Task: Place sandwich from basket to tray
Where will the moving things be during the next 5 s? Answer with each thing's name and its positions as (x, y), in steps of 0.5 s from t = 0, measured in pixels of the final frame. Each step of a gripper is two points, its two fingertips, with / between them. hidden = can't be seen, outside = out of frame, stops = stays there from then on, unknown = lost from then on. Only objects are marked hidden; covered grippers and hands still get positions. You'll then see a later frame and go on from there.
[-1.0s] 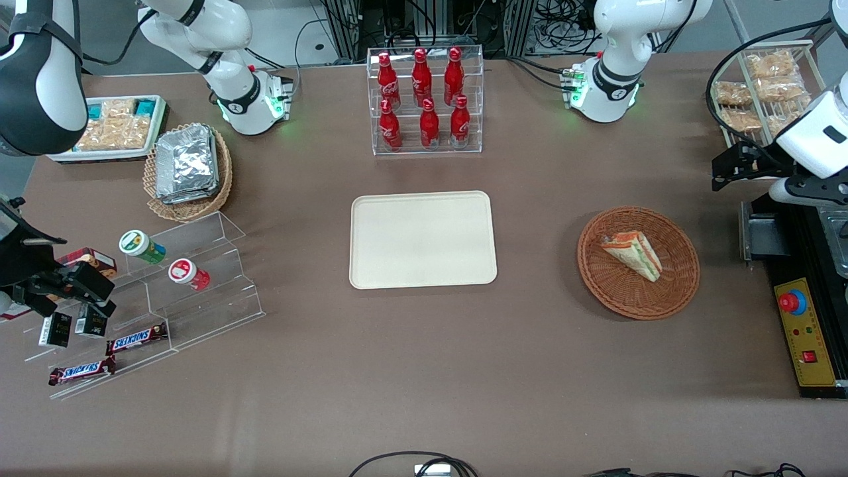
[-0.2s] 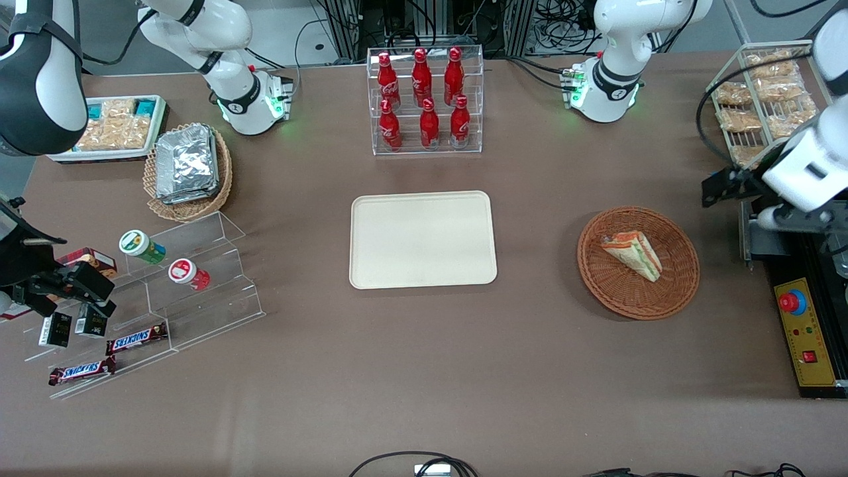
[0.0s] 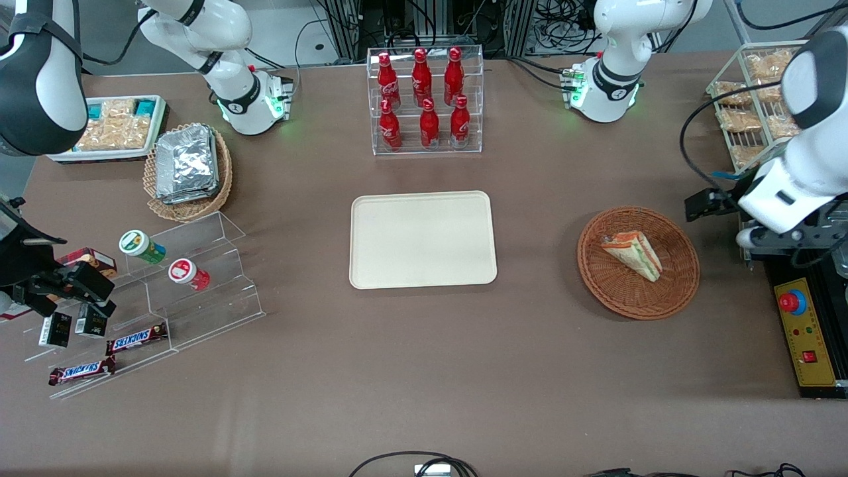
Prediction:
wrapped triangular sandwich: (635, 253) (635, 253) (635, 253) (635, 253) (635, 253) (635, 253) (638, 254) (641, 257) (593, 257) (530, 246) (498, 234)
gripper: (689, 217)/(739, 216) (660, 237)/(701, 227) (645, 246)/(678, 227) (635, 254)/(661, 232) (625, 257)/(648, 235) (621, 257)/(640, 238) (627, 254)/(635, 247) (638, 250)/(644, 246) (580, 246)/(588, 243) (522, 225)/(531, 225) (497, 211)/(504, 212)

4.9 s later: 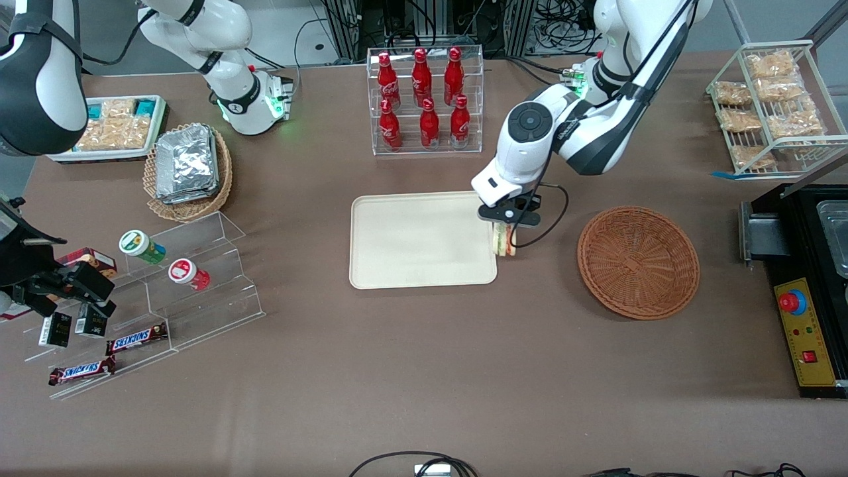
wrapped triangular sandwich: (504, 235) (485, 233) (466, 231) (461, 229) (462, 226) hidden (462, 225) stops
gripper: (502, 214)/(510, 215) (475, 207)/(483, 209) (461, 213)/(468, 214) (460, 215)/(467, 216) (456, 215)/(471, 218) (448, 230)/(484, 229) (460, 249)/(498, 242) (506, 261)/(545, 248) (548, 261)/(590, 246) (627, 234)/(675, 225) (697, 196)/(751, 192)

